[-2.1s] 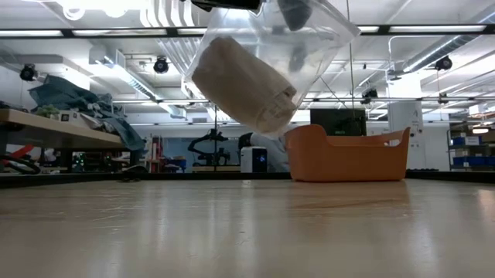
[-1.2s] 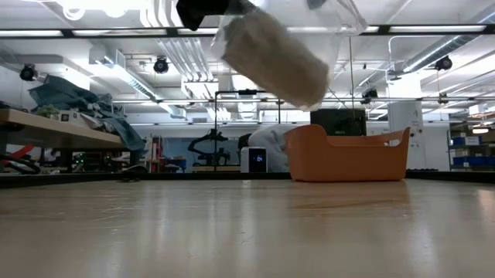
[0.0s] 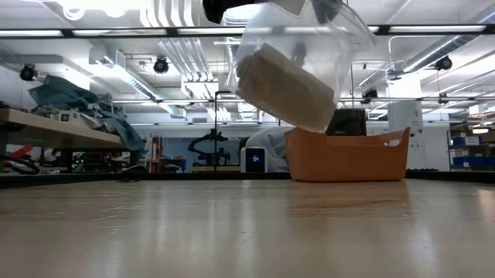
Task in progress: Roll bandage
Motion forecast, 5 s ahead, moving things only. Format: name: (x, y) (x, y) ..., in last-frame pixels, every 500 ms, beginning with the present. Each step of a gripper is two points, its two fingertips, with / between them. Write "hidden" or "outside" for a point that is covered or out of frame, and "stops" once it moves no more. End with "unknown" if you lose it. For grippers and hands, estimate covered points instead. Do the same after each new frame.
clear plastic zip bag: (298, 56) (298, 49) (296, 55) (291, 61) (290, 62) (288, 60) (285, 53) (287, 64) (291, 81) (292, 95) (286, 98)
beige bandage roll: (285, 87) (280, 79) (276, 88) (268, 95) (267, 95) (266, 91) (263, 76) (264, 90) (265, 112) (264, 130) (260, 133)
robot's left gripper: outside outside outside outside outside outside outside (290, 22)/(290, 22) (280, 36)/(280, 36) (279, 43)/(279, 43) (276, 47)/(276, 47)
robot's right gripper: outside outside outside outside outside outside outside outside outside/(311, 27) (306, 14)/(293, 35) (299, 23)/(297, 27)

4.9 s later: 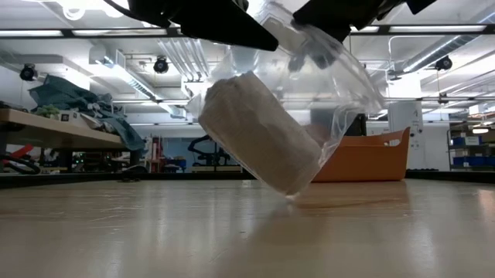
clear plastic zip bag: (285, 98) (288, 97) (284, 93) (284, 97) (288, 102) (284, 92) (280, 83) (292, 86) (286, 97) (290, 92) (287, 96)
beige bandage roll: (260, 132) (260, 134) (257, 127) (256, 130) (267, 137) (259, 120) (251, 104) (280, 120) (271, 137) (277, 133) (273, 135)
robot's left gripper: (276, 47)/(276, 47) (276, 47)/(276, 47) (278, 40)/(278, 40) (276, 43)/(276, 43) (278, 40)/(279, 35) (278, 43)/(282, 23) (288, 28)/(292, 14) (283, 34)/(283, 34) (280, 37)/(280, 37) (283, 32)/(283, 32) (282, 36)/(282, 36)
robot's right gripper: (297, 21)/(296, 24) (308, 17)/(298, 35) (308, 32)/(304, 40) (312, 40)/(311, 42) (306, 44)/(306, 44) (305, 33)/(305, 33) (297, 11)/(297, 11) (301, 5)/(296, 17) (317, 15)/(304, 35) (305, 15)/(296, 28) (298, 24)/(295, 29)

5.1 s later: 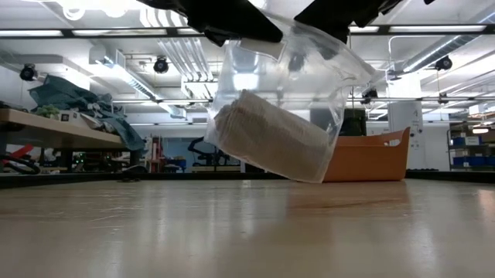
clear plastic zip bag: (286, 97) (284, 100) (286, 95) (288, 96) (287, 98) (287, 100) (286, 101) (286, 101) (285, 102) (282, 105) (282, 107)
beige bandage roll: (272, 135) (273, 139) (277, 133) (278, 134) (277, 135) (275, 139) (273, 140) (272, 141) (272, 142) (268, 144) (268, 146)
robot's right gripper: (298, 24)/(295, 30) (299, 19)/(290, 36) (296, 24)/(291, 34) (293, 27)/(292, 28) (303, 36)/(301, 40) (310, 33)/(304, 42) (316, 45)/(313, 50) (322, 56)/(321, 57) (330, 63)/(326, 69) (340, 66)/(330, 78) (336, 73)/(335, 74)

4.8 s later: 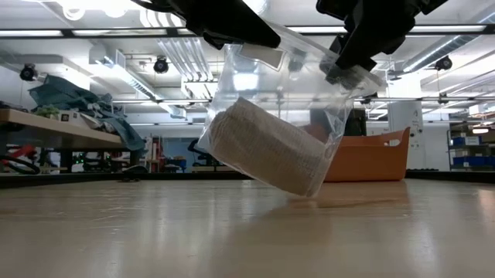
clear plastic zip bag: (282, 107) (282, 107) (281, 108) (279, 110) (279, 111) (281, 110) (296, 97) (294, 87) (295, 59) (299, 34) (303, 17)
beige bandage roll: (268, 146) (268, 146) (268, 148) (268, 149) (267, 150) (270, 149) (289, 136) (287, 122) (290, 91) (294, 66) (300, 44)
robot's left gripper: (279, 43)/(279, 43) (278, 43)/(278, 43) (277, 46)/(277, 46) (276, 47)/(276, 47) (276, 47)/(276, 47) (275, 50)/(275, 50) (284, 33)/(284, 33) (285, 25)/(285, 25) (283, 5)/(283, 5) outside outside
robot's right gripper: (340, 67)/(331, 79) (339, 67)/(333, 75) (345, 61)/(333, 78) (349, 84)/(339, 95) (351, 92)/(347, 97) (350, 85)/(348, 88) (363, 25)/(359, 31) (389, 49)/(387, 52) (384, 38)/(380, 43) outside/(349, 21) outside

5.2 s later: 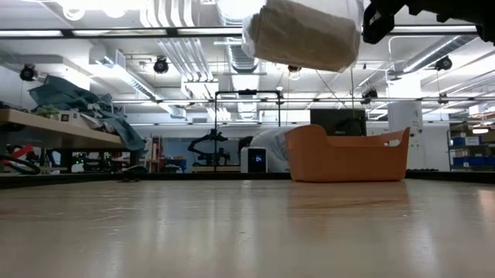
clear plastic zip bag: (305, 11) (319, 36) (329, 84) (320, 101) (301, 98) (282, 94) (284, 96) (286, 97) (288, 98) stops
beige bandage roll: (303, 36) (334, 67) (356, 115) (349, 130) (331, 127) (314, 124) (316, 127) (318, 129) stops
robot's left gripper: outside outside outside (291, 2)/outside (290, 25)/(295, 13) (290, 25)/(292, 19) (292, 21)/(292, 21) (289, 27)/(290, 25) (285, 35)/(285, 34) (284, 36)/(284, 36) (282, 39)/(282, 39)
robot's right gripper: outside outside (344, 21)/(344, 21) (324, 48)/(324, 48) (302, 36)/(302, 36) (292, 27)/(292, 27) (293, 30)/(293, 30) (295, 33)/(295, 33) stops

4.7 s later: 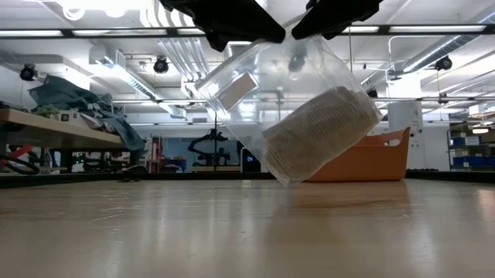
beige bandage roll: (320, 132) (321, 132) (321, 133) (321, 134) (321, 135) (323, 137) (326, 137) (330, 137) (330, 137) (327, 138) (323, 140)
robot's left gripper: (283, 38)/(284, 37) (280, 44)/(280, 43) (277, 49)/(277, 48) (275, 51)/(275, 51) (275, 51)/(275, 51) (264, 54)/(264, 52) (260, 59)/(260, 59) (260, 64)/(260, 64) (256, 70)/(256, 69) (240, 88)/(240, 88) (222, 99)/(222, 99)

